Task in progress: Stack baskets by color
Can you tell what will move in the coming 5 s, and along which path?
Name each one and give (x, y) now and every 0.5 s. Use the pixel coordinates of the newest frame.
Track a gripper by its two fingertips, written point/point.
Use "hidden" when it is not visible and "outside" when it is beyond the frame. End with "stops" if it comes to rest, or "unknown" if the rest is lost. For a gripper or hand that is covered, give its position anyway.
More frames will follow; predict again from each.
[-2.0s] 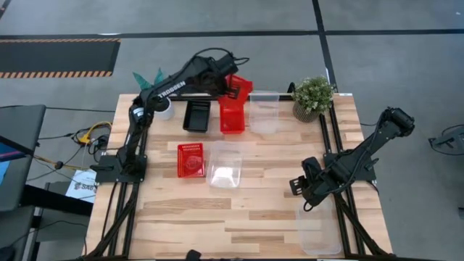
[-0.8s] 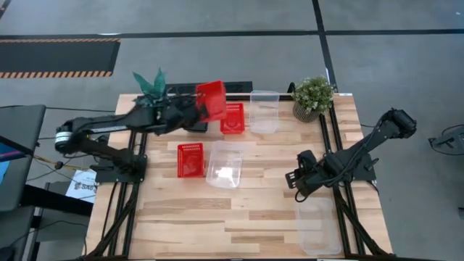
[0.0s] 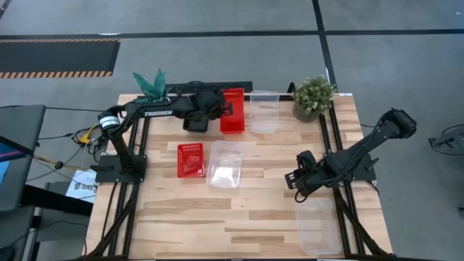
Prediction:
red plastic basket: (232, 106) (231, 105) (232, 108) (233, 111) (233, 113) (233, 116) stops
robot's left gripper: (221, 112)/(221, 112) (220, 112)/(220, 112) (221, 117)/(221, 117) (224, 118)/(224, 118) (222, 118)/(222, 118) (221, 119)/(223, 119) (220, 116)/(227, 117) (184, 137)/(192, 139) (174, 157)/(182, 157) (176, 162)/(180, 162) (180, 159)/(180, 159)

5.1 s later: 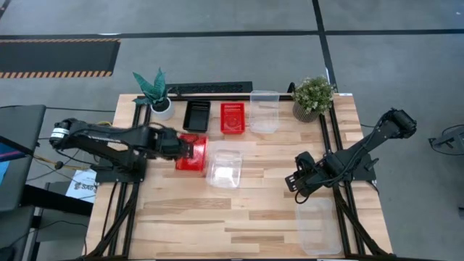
red plastic basket: (191, 152) (212, 111) (230, 106) (233, 108) (234, 110) (234, 113) (235, 114) stops
robot's left gripper: (181, 153)/(181, 153) (202, 109)/(202, 109) (220, 106)/(220, 106) (221, 108)/(221, 108) (225, 113)/(225, 113) (224, 114)/(224, 114) (223, 114)/(226, 114) (222, 111)/(229, 110) (219, 132)/(226, 136) (206, 152)/(214, 155) (205, 160)/(214, 163)

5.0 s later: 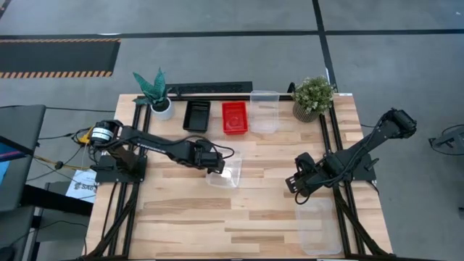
clear plastic basket: (225, 165) (222, 164) (234, 142) (251, 109) (262, 98) (263, 98) (263, 101) (263, 103) (262, 103) (261, 108) (262, 102)
robot's left gripper: (205, 160)/(214, 163) (206, 163)/(206, 163) (224, 147)/(224, 147) (242, 102)/(242, 102) (251, 97)/(251, 97) (251, 98)/(251, 98) (251, 102)/(251, 102) (250, 103)/(250, 103) (249, 103)/(249, 103) (251, 109)/(251, 109) (250, 104)/(250, 104)

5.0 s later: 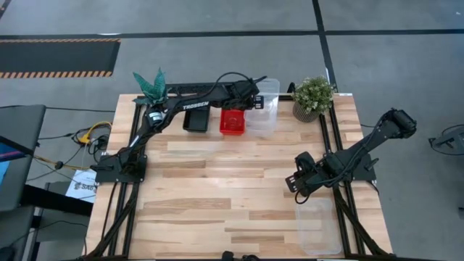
clear plastic basket: (262, 102) (259, 107) (260, 106) (259, 111) (257, 112) (257, 112) (257, 113) stops
robot's left gripper: (250, 104)/(250, 104) (246, 107)/(246, 107) (248, 107)/(248, 107) (247, 111)/(247, 111) (245, 113)/(245, 113) (244, 112)/(244, 112) (244, 113)/(245, 113) (243, 115)/(248, 115) (243, 101)/(247, 102) (238, 97)/(241, 99) (238, 108)/(242, 111)
robot's right gripper: (294, 179)/(299, 177) (294, 178)/(298, 176) (294, 178)/(298, 175) (294, 177)/(299, 175) (295, 177)/(299, 175) (294, 176)/(299, 174) (294, 176)/(299, 174) (294, 176)/(299, 174) (297, 182)/(302, 179) (313, 217)/(318, 215) (307, 225)/(313, 223)

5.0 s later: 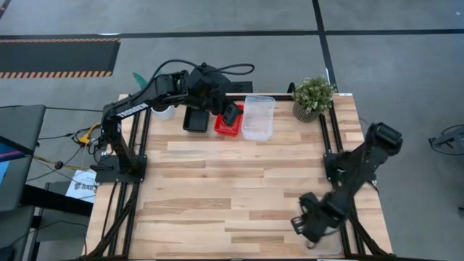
clear plastic basket: (318, 226) (291, 202) (269, 170) (268, 169) (260, 172) (256, 173) (256, 173) (255, 173) (255, 159) (254, 135) (254, 110)
robot's left gripper: (238, 108)/(242, 111) (228, 114)/(231, 117) (209, 108)/(214, 111) (218, 132)/(223, 136) (217, 143)/(221, 147) (208, 139)/(214, 143) (226, 150)/(235, 154) (237, 165)/(245, 169) (237, 178)/(241, 180) (244, 170)/(244, 170) (238, 122)/(238, 122)
robot's right gripper: (307, 225)/(313, 223) (270, 187)/(274, 184) (248, 154)/(252, 152) (299, 161)/(304, 158) (280, 183)/(285, 180) (280, 174)/(285, 171) (293, 171)/(298, 169) (293, 173)/(298, 171) (293, 173)/(298, 171) (297, 171)/(302, 169) (305, 175)/(310, 173)

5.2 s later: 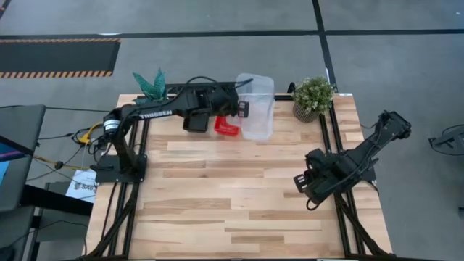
clear plastic basket: (254, 101) (257, 103) (261, 105) (259, 111) stops
robot's left gripper: (238, 106)/(238, 106) (247, 107)/(247, 107) (250, 109)/(250, 109) (245, 115)/(245, 115) (245, 114)/(245, 114) (245, 114)/(248, 115) (245, 110)/(250, 111) (240, 104)/(245, 106) (234, 102)/(239, 104) stops
robot's right gripper: (307, 176)/(312, 173) (309, 173)/(314, 170) (309, 173)/(315, 170) (309, 173)/(315, 170) (310, 174)/(315, 171) (310, 175)/(315, 172) (308, 171)/(313, 168) (300, 126)/(305, 124) (277, 95)/(281, 90) (277, 106)/(284, 102) (272, 115)/(279, 111)

